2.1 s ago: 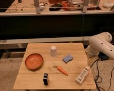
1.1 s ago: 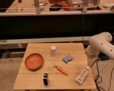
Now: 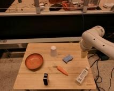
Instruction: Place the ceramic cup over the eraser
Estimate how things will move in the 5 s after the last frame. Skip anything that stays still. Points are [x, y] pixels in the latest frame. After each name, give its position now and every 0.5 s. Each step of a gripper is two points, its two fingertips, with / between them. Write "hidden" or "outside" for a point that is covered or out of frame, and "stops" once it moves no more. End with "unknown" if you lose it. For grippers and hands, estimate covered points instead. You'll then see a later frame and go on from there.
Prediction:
robot's right gripper: [82, 58]/[79, 46] [77, 54]/[74, 41] [73, 51]/[69, 39] [68, 49]/[63, 37] [64, 47]/[59, 36] [62, 47]/[57, 36] [60, 47]/[55, 36] [58, 47]/[53, 37] [57, 47]/[51, 38] [56, 49]/[50, 40] [57, 50]/[50, 42]

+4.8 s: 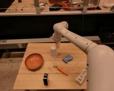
robot's right gripper: [57, 49]/[50, 41] [57, 51]/[50, 43] [57, 51]/[50, 45] [57, 52]/[50, 46] [57, 53]/[49, 47] [57, 53]/[49, 47] [57, 54]/[48, 48] [56, 54]/[48, 49] [56, 54]/[48, 49] [56, 54]/[48, 49] [54, 54]/[49, 51]

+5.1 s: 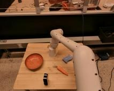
white upside-down cup: [52, 52] [52, 52] [52, 52] [52, 52] [52, 53] [52, 53] [52, 54] stops
robot's right gripper: [54, 54]/[49, 51] [54, 53]/[50, 51] [52, 52]/[51, 51] [52, 52]/[51, 52] [52, 52]/[51, 52] [52, 53]/[51, 52] [52, 53]/[51, 53] stops

